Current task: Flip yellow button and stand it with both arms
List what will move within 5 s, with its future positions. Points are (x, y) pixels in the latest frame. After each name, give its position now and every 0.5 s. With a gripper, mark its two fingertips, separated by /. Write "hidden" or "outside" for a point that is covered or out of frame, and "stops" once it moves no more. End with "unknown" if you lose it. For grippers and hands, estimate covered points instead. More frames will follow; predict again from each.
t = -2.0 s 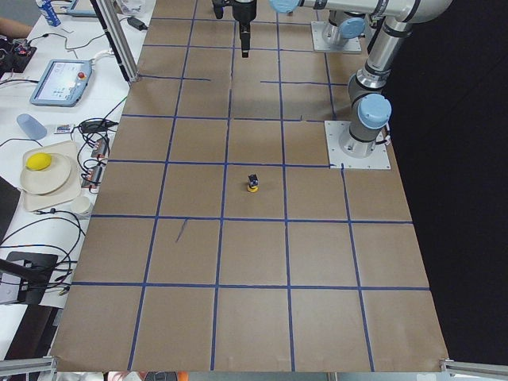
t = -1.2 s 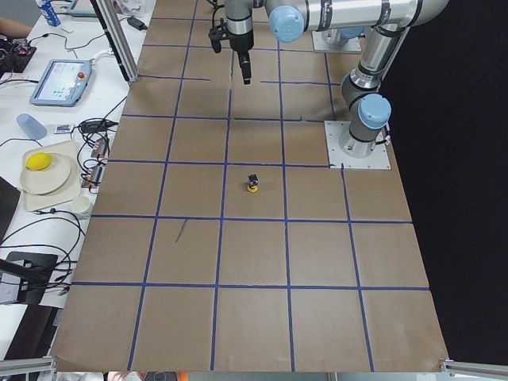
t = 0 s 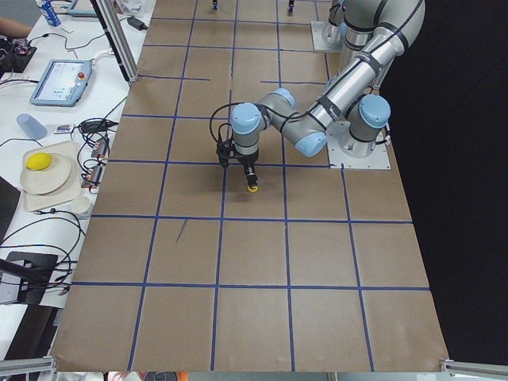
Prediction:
robot's left gripper: (251, 183)/(246, 163) (254, 190)/(250, 170) (254, 192)/(250, 173) (256, 189)/(253, 175) (252, 180)/(250, 172) (258, 150)/(256, 141) (261, 102)/(260, 92) (258, 54)/(257, 43) (259, 24)/(259, 13) (263, 6)/outside outside

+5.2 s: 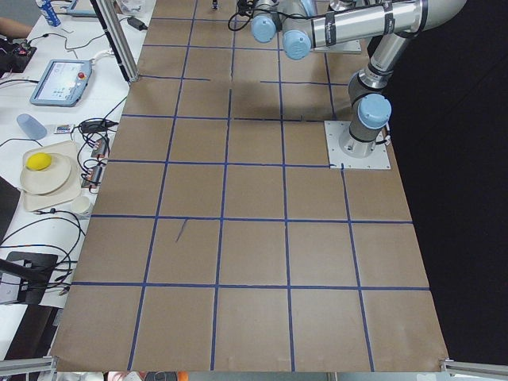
robot's left gripper: outside outside outside outside outside (262, 0)/outside (260, 7)/outside (257, 28)/(260, 3) (259, 43)/(258, 18) (252, 58)/(252, 36) (246, 65)/(245, 46)
robot's right gripper: outside outside outside outside outside outside outside outside (266, 1)/(263, 2) outside outside

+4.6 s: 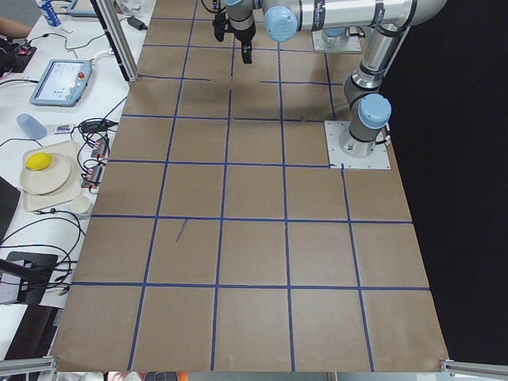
robot's left gripper: (250, 63)/(249, 42) (246, 65)/(244, 47) (243, 61)/(241, 45) (243, 58)/(241, 42) (244, 54)/(242, 36) (242, 58)/(242, 42) stops
robot's right gripper: outside outside outside outside outside/(243, 2) (252, 0)/(246, 2) outside/(244, 1) outside outside outside outside

